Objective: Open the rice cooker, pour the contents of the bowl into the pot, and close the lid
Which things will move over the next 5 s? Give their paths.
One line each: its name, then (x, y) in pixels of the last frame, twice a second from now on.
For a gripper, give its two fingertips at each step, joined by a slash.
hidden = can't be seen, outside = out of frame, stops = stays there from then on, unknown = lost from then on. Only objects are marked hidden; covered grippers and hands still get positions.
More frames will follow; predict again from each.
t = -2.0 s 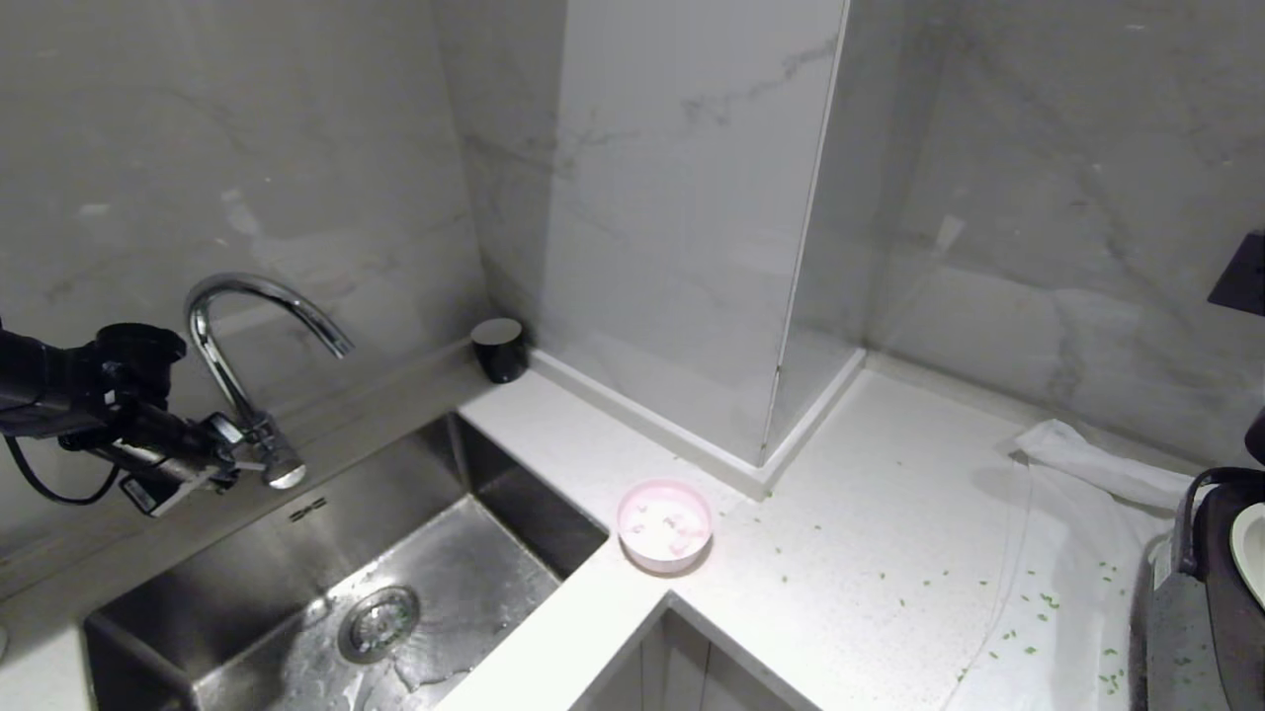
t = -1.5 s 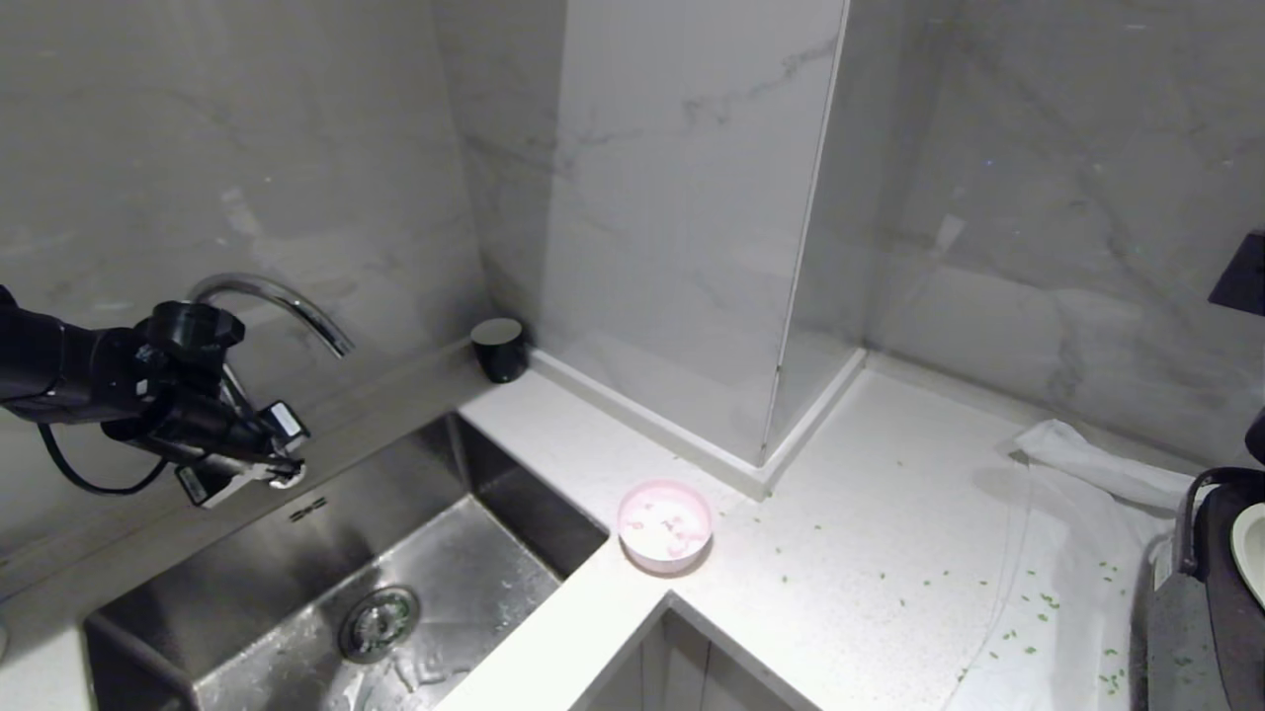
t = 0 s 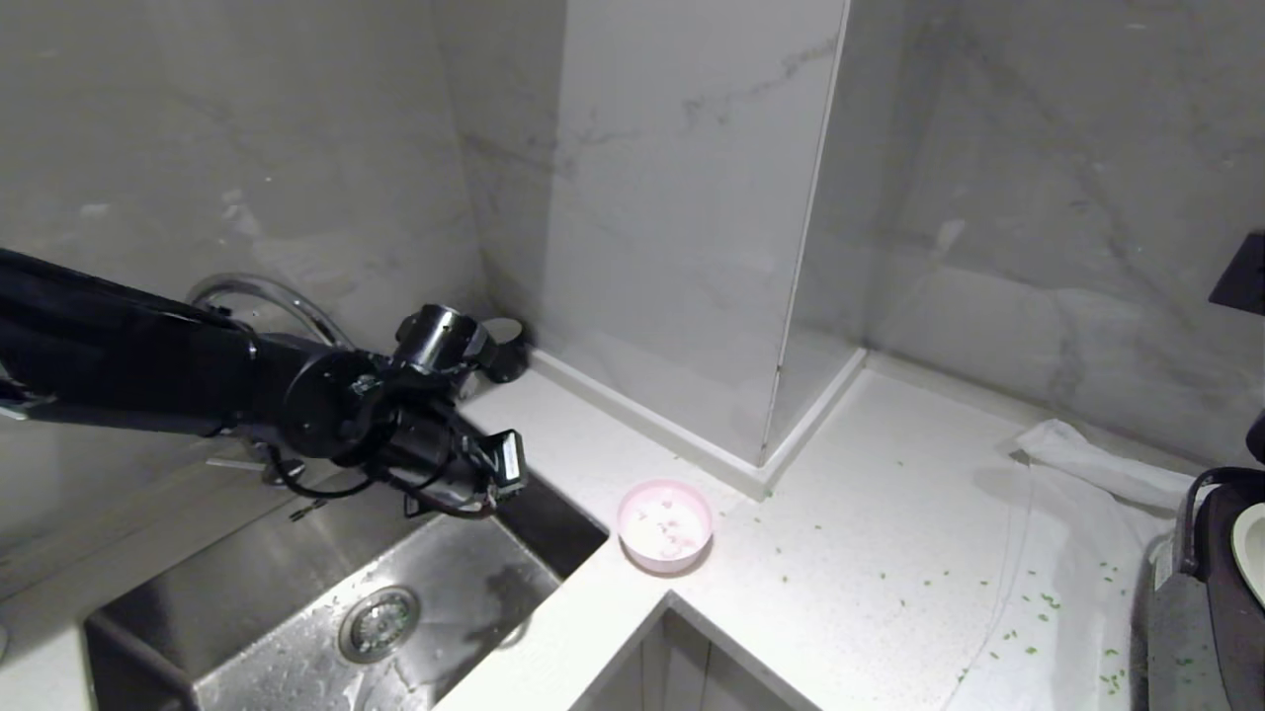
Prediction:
robot's left gripper: (510, 495)/(513, 494) (440, 481)/(444, 480) (174, 451)/(179, 450) outside (7, 569)/(13, 570) (239, 400)/(244, 400) (210, 351)/(216, 351) outside outside outside outside

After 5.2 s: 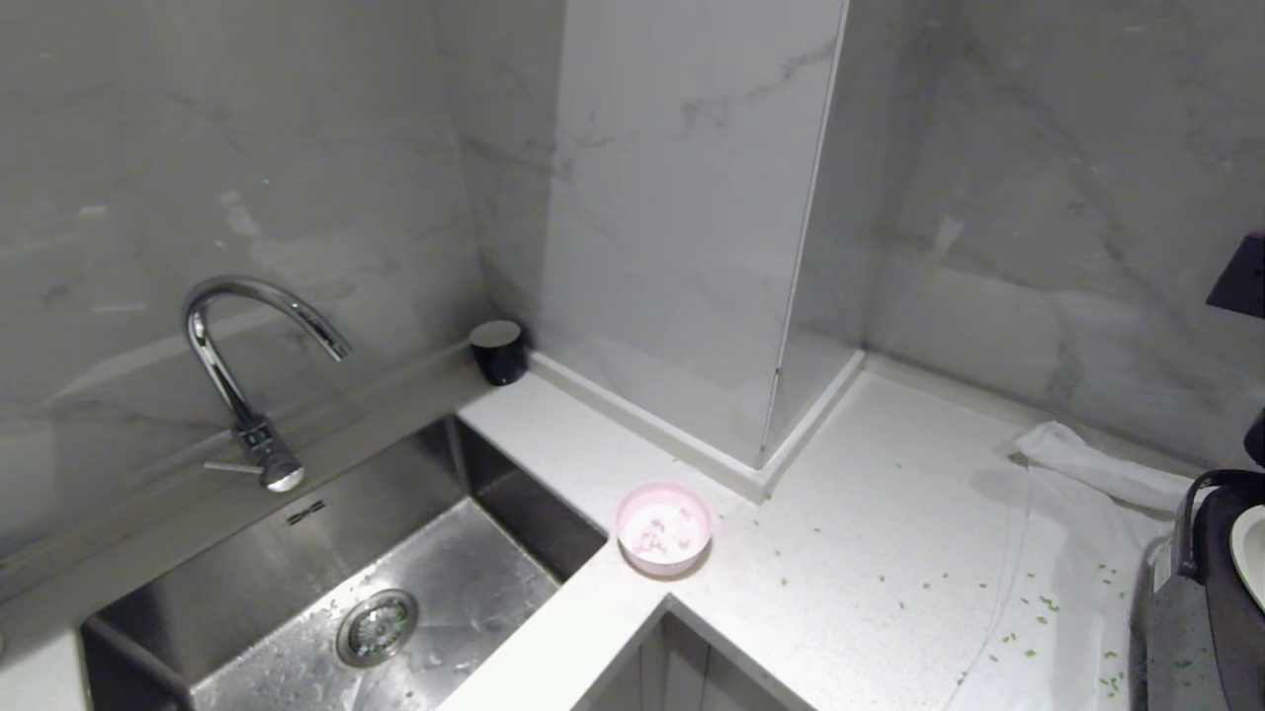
pink bowl: (664, 531) (664, 531) (663, 526) (659, 510) (655, 506) (600, 516) (428, 559) (291, 592) (285, 604) (263, 644) (263, 644)

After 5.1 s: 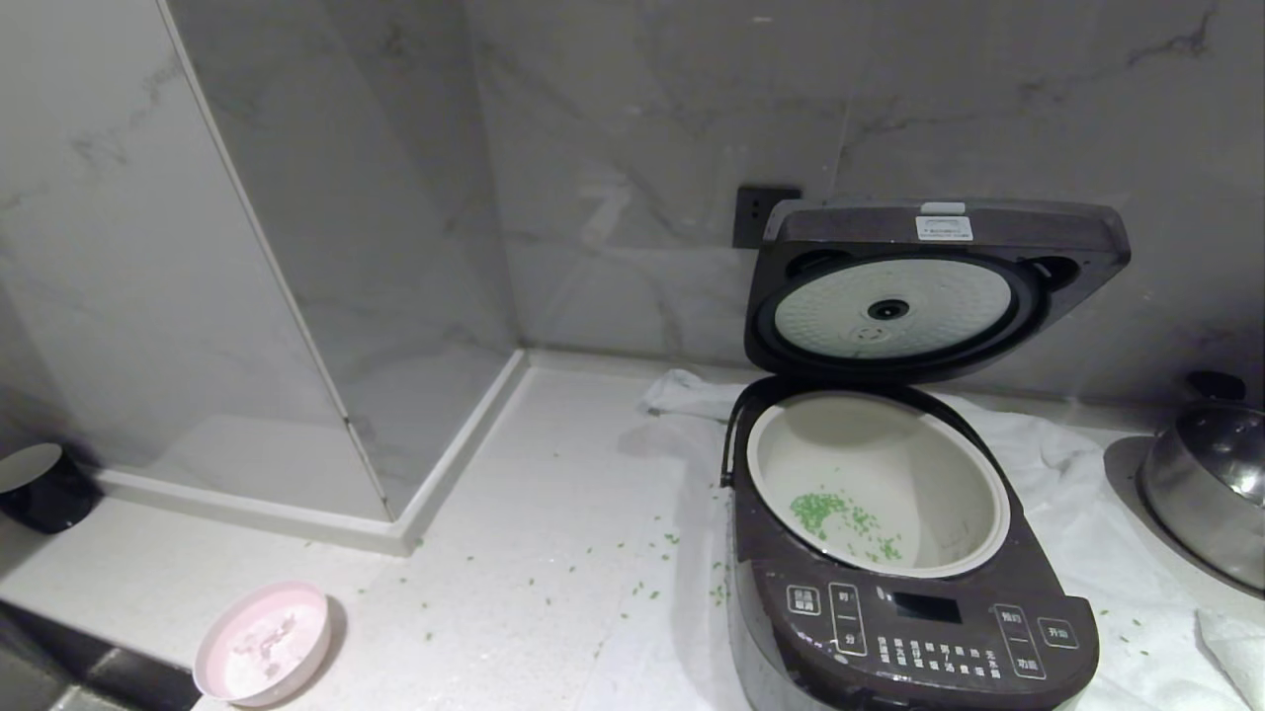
pink bowl: (263, 644) (263, 644) (263, 644) (263, 644) (263, 644) (263, 644) (263, 644) (260, 644) (267, 639) (284, 628) (321, 598)
robot's left gripper: outside (139, 615)/(144, 615) (229, 554)/(234, 553) (145, 630)/(149, 629) (142, 696)/(203, 674) (153, 659)/(251, 618) (150, 672)/(259, 622) (188, 675)/(249, 646) (225, 670)/(229, 668) (241, 656)/(245, 654) (272, 624)/(277, 623)

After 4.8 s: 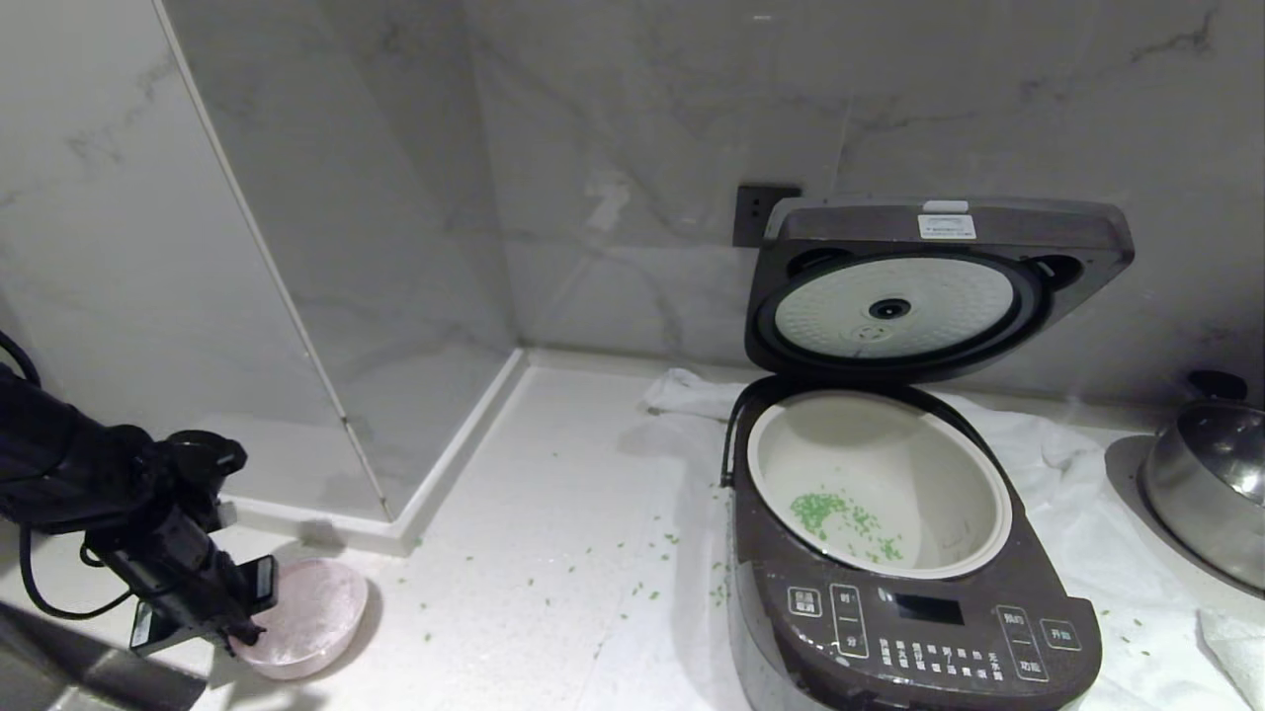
pink bowl: (298, 618) (354, 568) (391, 537) (408, 526) (394, 562) (391, 594) (415, 606) (445, 591) (483, 545) (534, 497) (590, 469)
robot's left gripper: (254, 642)/(258, 640) (307, 586)/(311, 585) (359, 539)/(362, 538) (382, 534)/(386, 533) (352, 572)/(356, 571) (340, 608)/(344, 606) (365, 618)/(370, 616) (398, 598)/(402, 597) (435, 552)/(439, 551) (488, 500)/(492, 499) (551, 484)/(555, 483)

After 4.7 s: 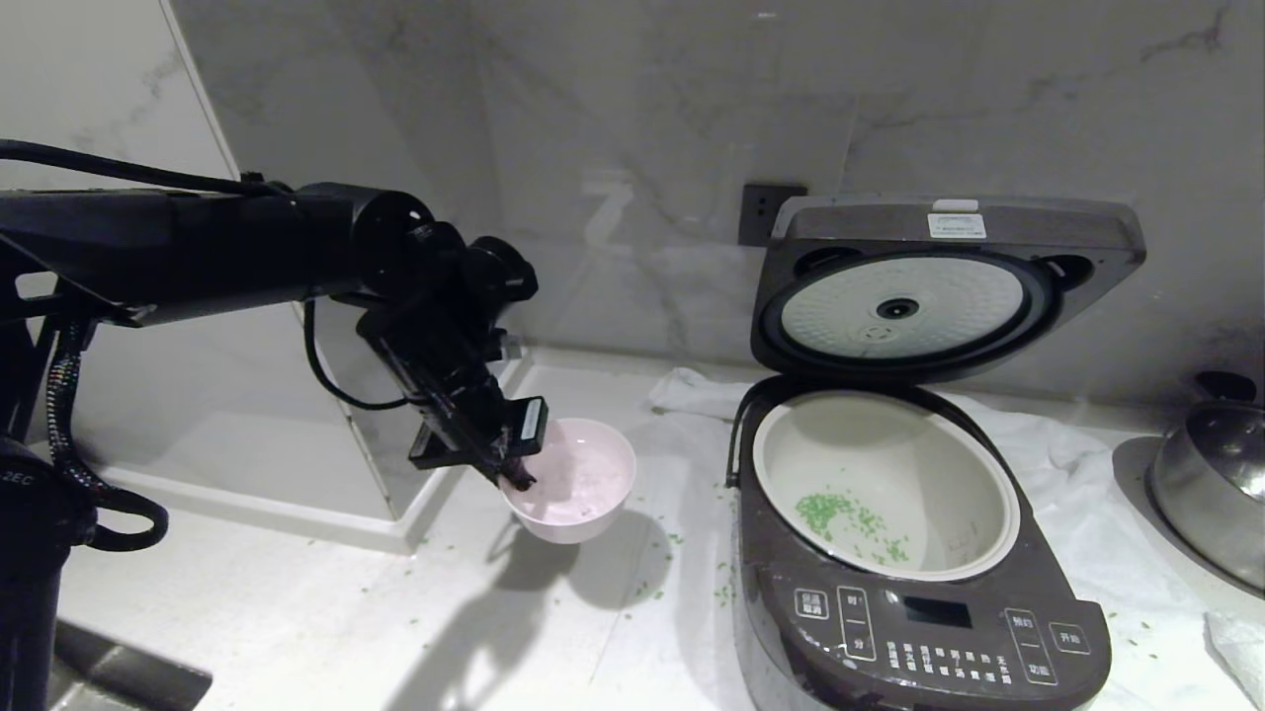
pink bowl: (567, 480) (610, 460) (635, 446) (656, 439) (666, 449) (663, 461) (635, 480) (668, 456) (710, 423) (766, 448) (819, 472)
robot's left gripper: (522, 484)/(526, 483) (567, 466)/(571, 466) (618, 456)/(621, 455) (611, 448)/(614, 447) (619, 455)/(623, 454) (614, 466)/(617, 465) (591, 484)/(595, 484) (617, 458)/(621, 457) (663, 426)/(667, 425) (723, 471)/(727, 470) (766, 485)/(770, 485)

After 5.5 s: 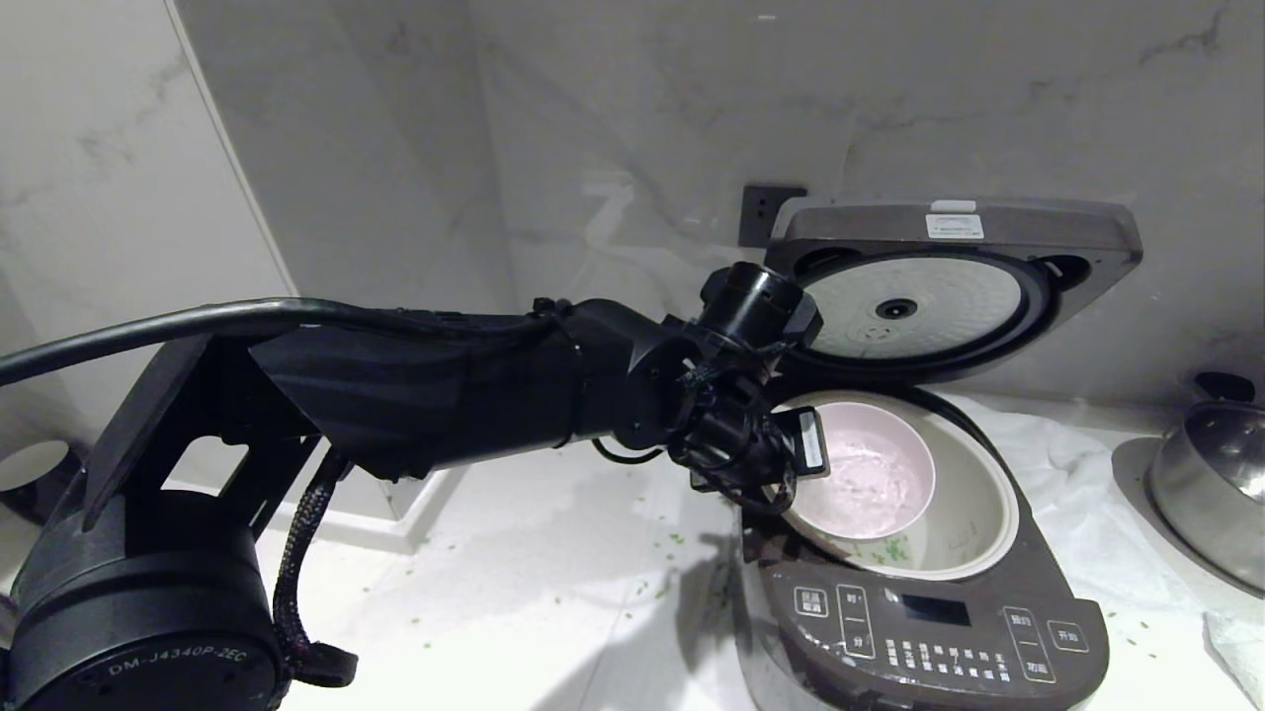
pink bowl: (858, 470) (858, 466) (858, 461) (860, 453) (866, 436) (875, 399) (885, 390) (892, 390) (897, 389) (894, 399) (885, 421)
robot's left gripper: (799, 469)/(803, 468) (810, 448)/(814, 447) (816, 456)/(819, 455) (819, 458)/(822, 458) (817, 431)/(820, 430) (818, 380)/(821, 379) (832, 377)/(835, 376) (842, 373)/(845, 373) (850, 377)/(853, 377) (844, 385)/(847, 386) (813, 382)/(817, 382)

